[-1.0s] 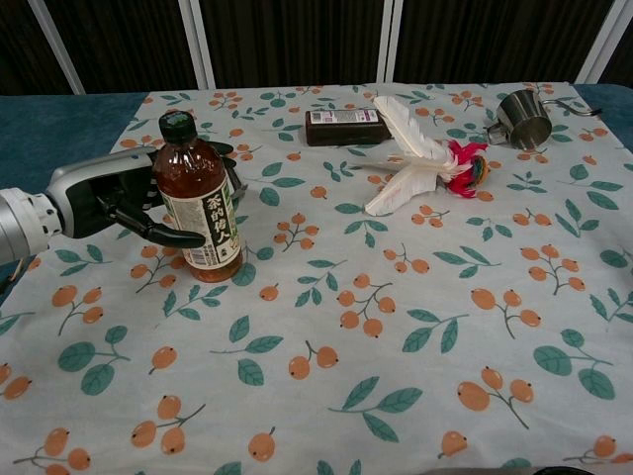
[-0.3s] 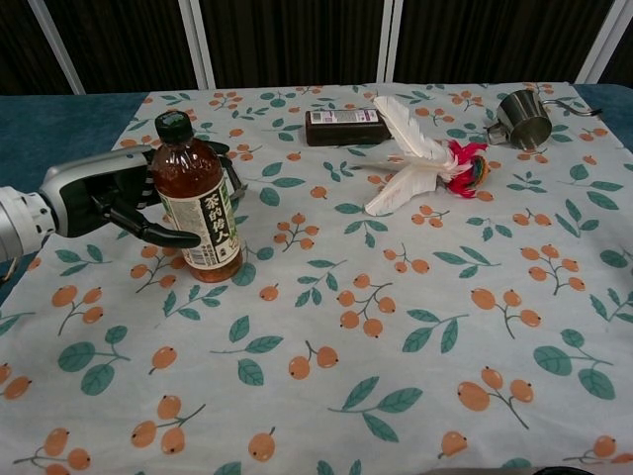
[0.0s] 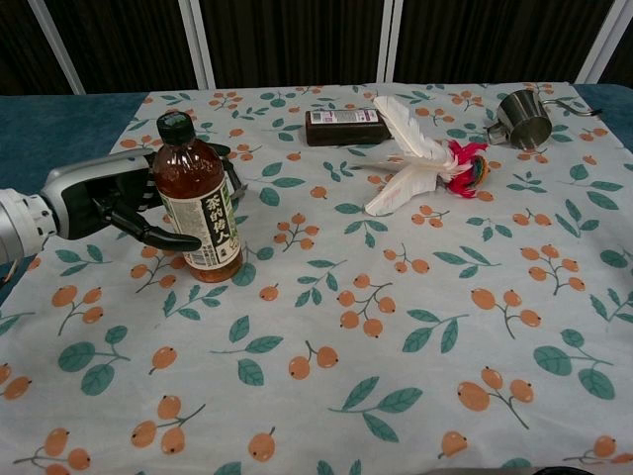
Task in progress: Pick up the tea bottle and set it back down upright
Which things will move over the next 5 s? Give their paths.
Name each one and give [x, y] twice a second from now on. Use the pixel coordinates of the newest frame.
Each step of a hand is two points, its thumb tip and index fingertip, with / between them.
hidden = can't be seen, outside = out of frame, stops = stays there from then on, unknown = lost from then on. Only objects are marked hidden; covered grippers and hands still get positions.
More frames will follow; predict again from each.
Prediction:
tea bottle with dark green cap: [197, 199] [199, 199] [202, 200] [204, 158] [211, 105] [221, 75] [238, 37] [244, 16] [228, 71] [215, 91] [266, 38]
five-fingered robot hand: [201, 243]/[230, 150] [206, 228]/[232, 148] [211, 223]/[235, 166] [214, 186]/[238, 128] [223, 140]/[246, 74] [233, 110]/[250, 37] [249, 73]/[259, 12] outside [238, 101]/[257, 30] [222, 126]/[249, 57] [266, 3]/[269, 0]

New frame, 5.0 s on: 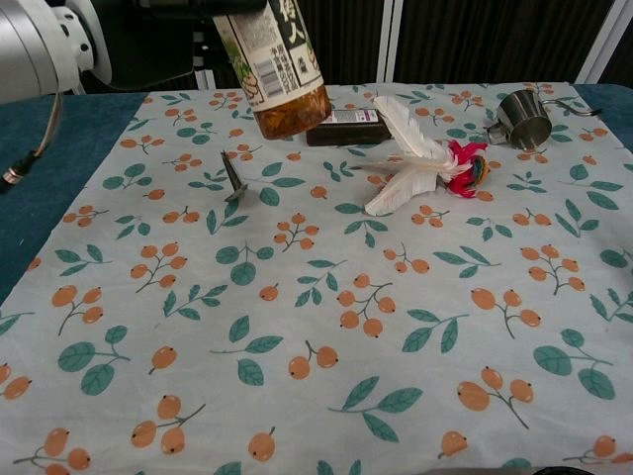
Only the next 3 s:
tea bottle with dark green cap: [266, 38] [245, 87] [252, 150] [249, 184] [239, 201] [219, 191] [215, 188]
five-fingered robot hand: [266, 3]/[269, 0] [253, 82]/[294, 63] [264, 174]/[293, 130] [260, 207]/[282, 155] [248, 227]/[271, 155] [162, 227]/[197, 128] outside

